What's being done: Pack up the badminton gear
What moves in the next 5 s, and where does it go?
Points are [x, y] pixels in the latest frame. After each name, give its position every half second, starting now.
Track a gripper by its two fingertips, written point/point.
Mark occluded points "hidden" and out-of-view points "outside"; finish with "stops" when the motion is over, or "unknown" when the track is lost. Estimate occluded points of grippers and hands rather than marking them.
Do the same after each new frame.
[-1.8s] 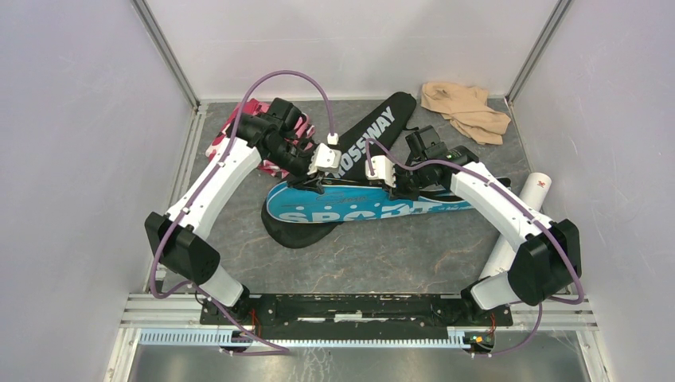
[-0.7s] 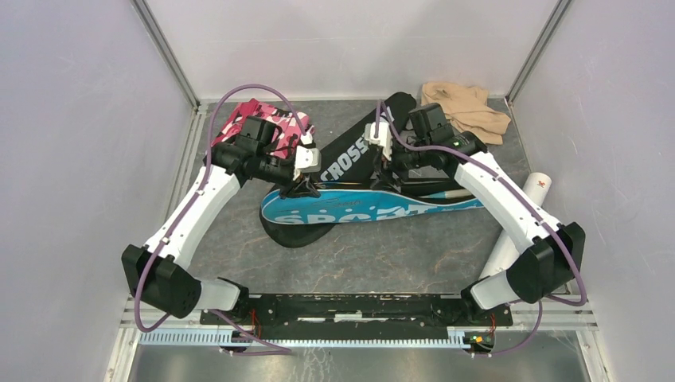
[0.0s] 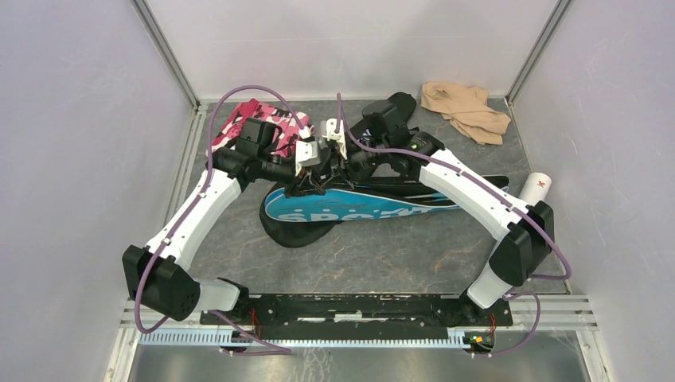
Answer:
robot's right gripper: [320, 186]/[319, 174] [321, 184]/[321, 181] [324, 178]/[324, 178] [328, 178]/[328, 178] [330, 179]/[330, 176] [334, 180]/[334, 170] [330, 187]/[329, 173] [325, 189]/[324, 176] [323, 185]/[323, 183] [326, 180]/[326, 179] [328, 180]/[328, 179]

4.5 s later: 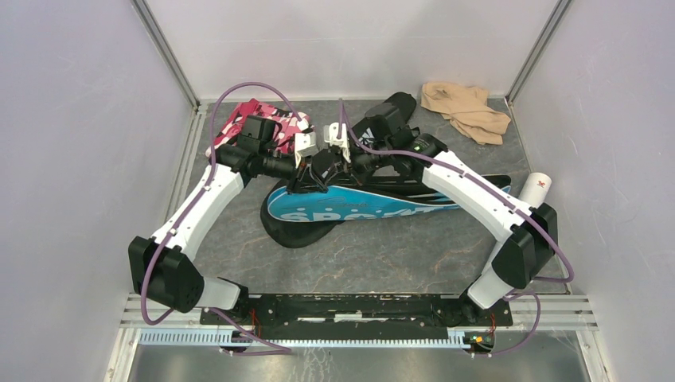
robot's right gripper: [326, 180]/[326, 179] [328, 180]/[328, 179] [327, 179]/[327, 178] [325, 178]/[325, 177] [321, 179]/[321, 175] [322, 177]/[322, 177] [338, 172]/[338, 172] [350, 174]/[350, 174] [360, 177]/[360, 173] [344, 192]/[346, 180] [341, 182]/[343, 175]

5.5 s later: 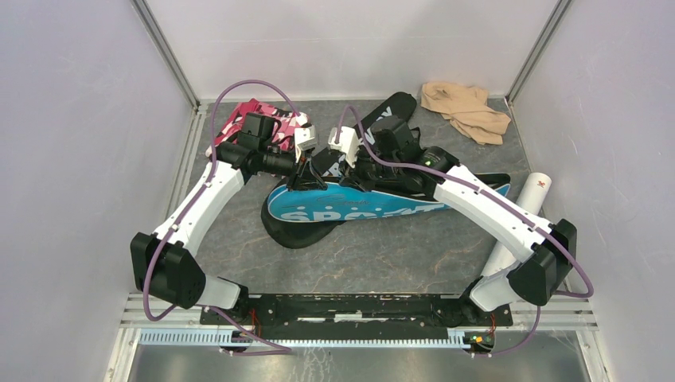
blue SPORT racket bag: [371, 198] [371, 198] [368, 196] [359, 193] [350, 190] [346, 189] [345, 188] [346, 186] [347, 182] [345, 182] [340, 183]
robot's left gripper: [326, 183]/[327, 186] [326, 182]/[326, 185] [322, 179]/[323, 182] [313, 169]/[313, 173] [296, 163]/[297, 167] [284, 162]/[285, 165] [286, 158]/[286, 162] [285, 156]/[286, 160] [293, 157]/[294, 161] [281, 154]/[282, 158] [275, 155]/[276, 159]
robot's right gripper: [339, 183]/[341, 178] [342, 177]/[342, 177] [356, 174]/[356, 174] [393, 176]/[393, 176] [428, 184]/[428, 184] [467, 187]/[467, 187] [473, 189]/[473, 189] [473, 189]/[473, 189] [466, 184]/[466, 184] stops

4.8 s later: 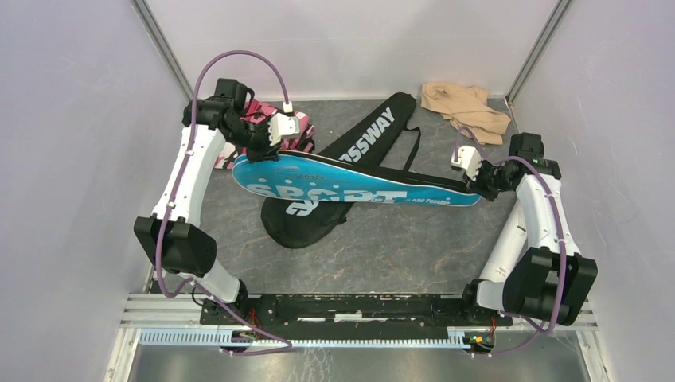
blue SPORT racket bag: [342, 180] [339, 187] [328, 216] [332, 225] [333, 228] [331, 228] [331, 227] [331, 224] [333, 220] [340, 213] [344, 212]
robot's left gripper: [276, 154]/[277, 158] [281, 145]/[285, 169] [367, 158]/[367, 189] [407, 200]/[410, 229] [406, 183]/[413, 206] [420, 198]/[425, 215] [433, 200]/[433, 200] [446, 195]/[446, 195] [455, 180]/[455, 180] [465, 175]/[465, 175] [472, 173]/[472, 173]
robot's right gripper: [470, 188]/[470, 188] [461, 195]/[461, 195] [457, 199]/[457, 199] [455, 203]/[455, 203] [457, 211]/[457, 211] [457, 212]/[457, 212] [457, 216]/[457, 216] [457, 217]/[457, 217] [458, 212]/[458, 212] [457, 210]/[457, 210] [452, 213]/[452, 213]

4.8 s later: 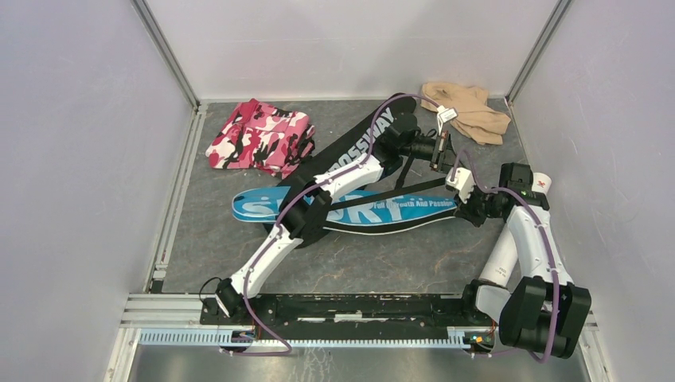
blue SPORT racket bag: [344, 209] [343, 217] [346, 223] [348, 224] [348, 222] [346, 222] [346, 221] [340, 212] [334, 201] [330, 193] [324, 186]
robot's left gripper: [471, 174]/[471, 174] [469, 172]/[469, 172] [436, 183]/[439, 183] [416, 179]/[424, 186] [421, 206]/[426, 226] [434, 216]/[439, 241] [431, 212]/[432, 217] [417, 210]/[417, 210] [396, 195]/[396, 195] [389, 192]/[389, 192] [381, 145]/[381, 145]
robot's right gripper: [454, 212]/[454, 212] [453, 215]/[453, 215] [468, 217]/[468, 217] [468, 218]/[468, 218] [467, 207]/[467, 207] [466, 209]/[466, 209] [467, 210]/[467, 210] [471, 211]/[471, 211] [475, 203]/[475, 203] [467, 206]/[467, 206] [474, 186]/[488, 169]

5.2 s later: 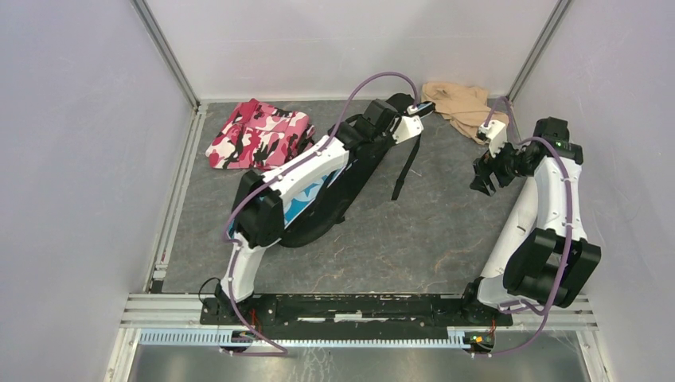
blue SPORT racket bag: [321, 184] [321, 191] [340, 195] stops
white shuttlecock tube: [515, 229] [515, 229] [515, 229] [515, 229] [513, 229] [492, 213] [457, 192] [452, 190] stops
robot's left gripper: [377, 139]/[377, 139] [393, 158]/[393, 158] [409, 166]/[420, 180] [394, 146]/[412, 167] [374, 157]/[391, 181] [360, 144]/[379, 169] [346, 140]/[366, 163] [325, 141]/[347, 163] [298, 132]/[324, 151] [254, 127]/[285, 136] [239, 127]/[271, 133]
robot's right gripper: [471, 185]/[486, 167] [466, 192]/[484, 177] [477, 196]/[502, 185] [506, 214]/[540, 210] [501, 236]/[530, 239] [480, 216]/[501, 220] [445, 194]/[463, 200] [431, 189]/[453, 194] [437, 185]/[461, 181] [454, 149]/[485, 131] [450, 156]/[480, 138]

